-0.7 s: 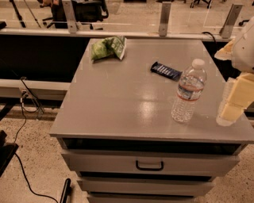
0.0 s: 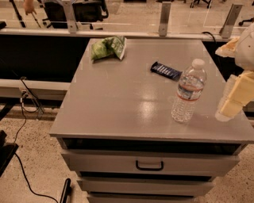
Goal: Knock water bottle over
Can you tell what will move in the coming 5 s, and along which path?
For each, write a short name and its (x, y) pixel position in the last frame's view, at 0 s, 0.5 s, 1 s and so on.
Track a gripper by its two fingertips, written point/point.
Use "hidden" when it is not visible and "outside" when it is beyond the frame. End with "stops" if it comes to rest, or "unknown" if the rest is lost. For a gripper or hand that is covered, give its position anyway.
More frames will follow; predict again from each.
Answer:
robot gripper: (221, 118)/(217, 53) (219, 115)/(216, 60) (218, 112)/(216, 67) (218, 110)/(216, 71) (214, 110)/(216, 67) (209, 112)/(214, 64) (204, 115)/(208, 67) (198, 120)/(202, 73) (192, 123)/(195, 75) (187, 123)/(190, 75) (185, 123)/(187, 74)

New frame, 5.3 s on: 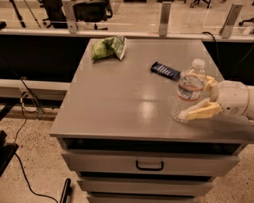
clear plastic water bottle: (189, 92) (189, 90) (191, 89) (186, 85) (181, 78) (183, 78) (187, 77) (197, 82) (207, 87) (229, 103) (239, 109)
robot gripper: (179, 116)/(181, 75) (177, 104)/(180, 80) (177, 99)/(181, 82) (174, 94)/(176, 78) (171, 88)/(170, 73) (175, 90)/(172, 73) (183, 91)/(177, 73) (191, 98)/(184, 78) (200, 104)/(191, 83) (201, 108)/(195, 88) (206, 118)/(200, 92)

